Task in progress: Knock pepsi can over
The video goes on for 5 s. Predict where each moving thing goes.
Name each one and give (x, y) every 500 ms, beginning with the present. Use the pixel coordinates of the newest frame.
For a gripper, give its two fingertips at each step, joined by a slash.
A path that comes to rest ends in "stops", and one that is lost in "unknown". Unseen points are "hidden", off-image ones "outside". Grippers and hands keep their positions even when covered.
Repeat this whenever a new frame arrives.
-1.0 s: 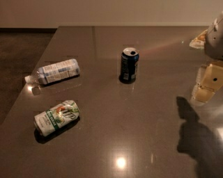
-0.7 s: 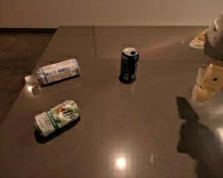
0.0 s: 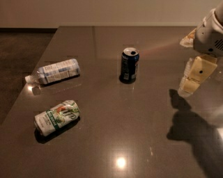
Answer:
dark blue Pepsi can: (129, 65) (129, 65) (129, 65) (129, 65) (129, 65) (129, 65) (129, 65) (130, 62) (131, 59) (140, 59) (145, 62)
robot gripper: (182, 94)/(181, 43) (169, 83)/(173, 42) (157, 79)/(163, 42) (145, 76)/(152, 42) (137, 74)/(145, 42) (133, 72)/(140, 43) (129, 70)/(136, 45) (130, 65)/(134, 47) (130, 60)/(132, 50) (139, 60)/(140, 49) (144, 63)/(144, 52)

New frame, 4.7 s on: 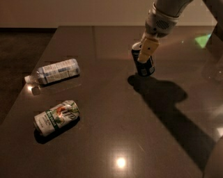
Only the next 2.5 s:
dark blue Pepsi can: (143, 59) (147, 63) (148, 69) (147, 76) (147, 81) (140, 87)
robot gripper: (141, 60)/(142, 50) (145, 64)/(145, 54) (146, 71)/(145, 60) (145, 80)/(145, 68) (145, 87)/(144, 74) (145, 95)/(141, 74)

